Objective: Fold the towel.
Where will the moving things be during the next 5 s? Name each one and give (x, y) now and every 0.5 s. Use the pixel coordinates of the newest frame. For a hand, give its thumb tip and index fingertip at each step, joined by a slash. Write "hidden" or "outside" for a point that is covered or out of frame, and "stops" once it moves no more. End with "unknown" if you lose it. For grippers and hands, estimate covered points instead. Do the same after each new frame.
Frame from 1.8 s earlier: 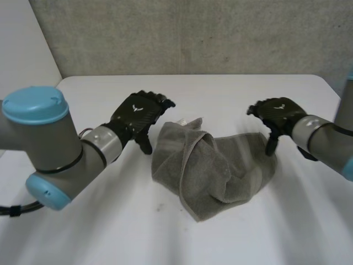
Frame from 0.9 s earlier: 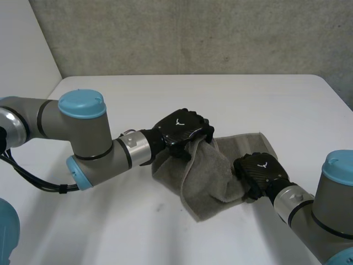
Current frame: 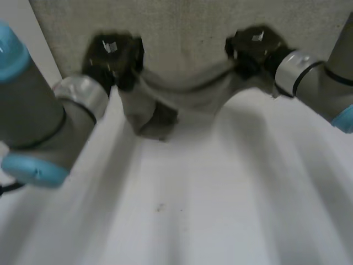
gray towel: (185, 98) (192, 133) (198, 167) (198, 167) (200, 165) (201, 163) (201, 161) (196, 159) (193, 157) (195, 146) (190, 121)
left robot hand: (128, 87)/(138, 71) (146, 122)/(164, 87) (164, 155)/(189, 102) (165, 161)/(197, 132) (166, 155)/(187, 140) (157, 145)/(173, 131) (146, 134)/(158, 119) (115, 129)/(126, 117) (100, 143)/(111, 131) (98, 126)/(107, 113) (76, 78)/(88, 61)
right robot hand: (243, 75)/(230, 58) (248, 114)/(229, 84) (254, 154)/(227, 112) (252, 206)/(217, 158) (257, 225)/(220, 176) (251, 224)/(220, 183) (243, 220)/(220, 190) (243, 224)/(217, 191) (241, 202)/(218, 173) (249, 154)/(230, 133) (286, 97)/(266, 79)

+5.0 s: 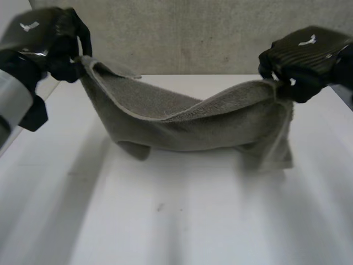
gray towel: (190, 119) (188, 166) (172, 65) (178, 139) (175, 144) (174, 147) stops
left robot hand: (75, 76)/(87, 59) (106, 123)/(113, 109) (73, 50)/(75, 36) (92, 168)/(95, 156) (95, 167)/(88, 135) (97, 163)/(114, 111) (109, 172)/(127, 135) (98, 175)/(114, 145) (78, 173)/(93, 137) (87, 187)/(114, 149) (84, 211)/(127, 184)
right robot hand: (287, 96)/(267, 78) (266, 126)/(249, 115) (271, 28)/(254, 8) (254, 174)/(227, 162) (247, 174)/(216, 137) (248, 196)/(214, 157) (250, 202)/(218, 162) (252, 204)/(222, 164) stops

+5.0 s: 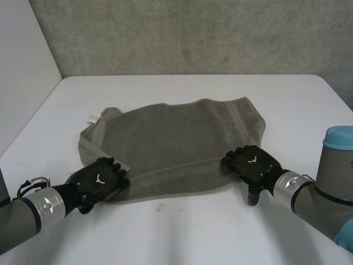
gray towel: (174, 149) (174, 149) (174, 147) (179, 129) (184, 111) (179, 101) (172, 92) (172, 95) (180, 113) (187, 128) (188, 137)
left robot hand: (84, 211)/(127, 184) (82, 204)/(117, 179) (80, 185)/(110, 159) (67, 150)/(89, 127) (54, 115)/(68, 95) (59, 98)/(69, 80) (68, 85)/(76, 69) (73, 87)/(80, 72) (73, 110)/(80, 96) (72, 128)/(79, 116) (67, 149)/(74, 134)
right robot hand: (253, 203)/(223, 163) (252, 204)/(223, 165) (250, 202)/(223, 161) (266, 153)/(242, 120) (282, 105)/(262, 80) (275, 95)/(255, 74) (264, 95)/(242, 76) (258, 107)/(239, 90) (263, 139)/(250, 121) (269, 165)/(261, 148) (290, 175)/(273, 160)

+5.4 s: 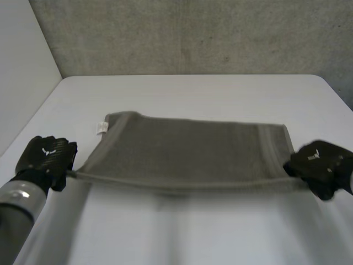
gray towel: (191, 155) (199, 157) (205, 157) (202, 153) (201, 155) (199, 153) (236, 162) (235, 164) (221, 163) (207, 163) (203, 166)
left robot hand: (59, 188)/(70, 171) (86, 159)/(95, 142) (109, 134)/(117, 116) (108, 131)/(119, 101) (93, 139)/(102, 90) (96, 152)/(104, 101) (95, 156)/(103, 104) (95, 157)/(103, 105) (95, 158)/(103, 106) (96, 160)/(104, 107) (98, 161)/(105, 109)
right robot hand: (321, 196)/(289, 172) (311, 173)/(285, 151) (300, 152)/(280, 131) (294, 139)/(273, 112) (303, 152)/(280, 110) (311, 176)/(295, 152) (325, 141)/(309, 118) (308, 147)/(288, 120) (282, 164)/(259, 134) (257, 182)/(230, 147) (240, 163)/(223, 133)

